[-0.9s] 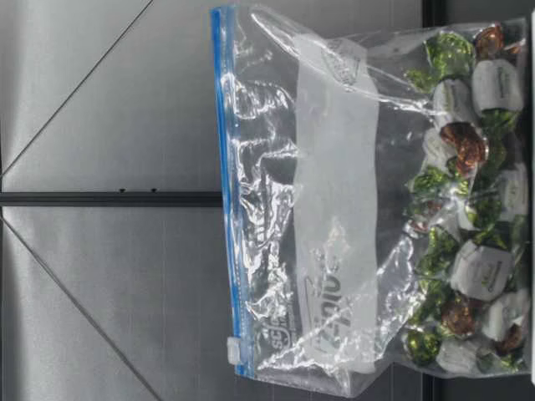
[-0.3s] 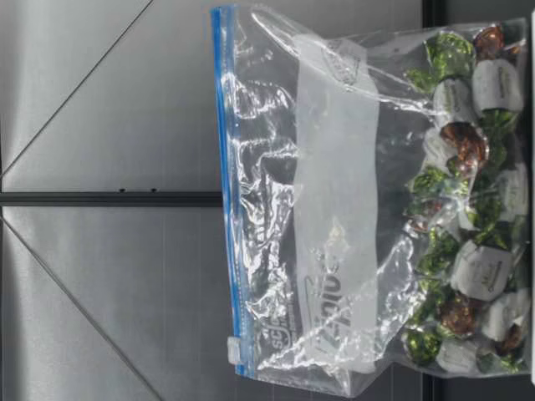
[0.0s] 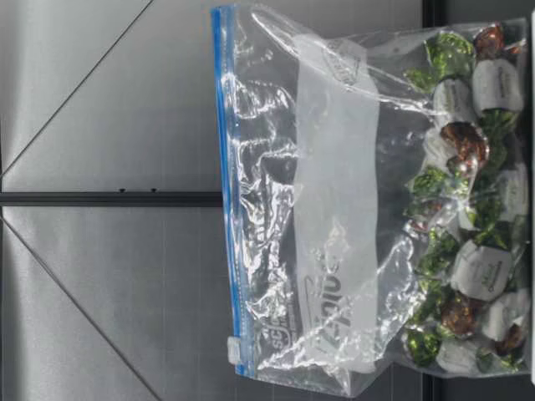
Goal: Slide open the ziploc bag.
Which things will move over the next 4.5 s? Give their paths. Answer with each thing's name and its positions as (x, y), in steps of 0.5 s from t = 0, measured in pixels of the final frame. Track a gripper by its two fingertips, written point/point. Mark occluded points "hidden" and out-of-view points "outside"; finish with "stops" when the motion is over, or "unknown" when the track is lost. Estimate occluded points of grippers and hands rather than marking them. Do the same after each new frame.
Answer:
robot's right gripper: outside outside outside/(50, 225) (106, 346)/(150, 318) (184, 371)/(215, 339) (191, 367)/(218, 339) (225, 317)/(229, 314) (246, 178)/(248, 178) (243, 36)/(245, 39) outside/(250, 0)

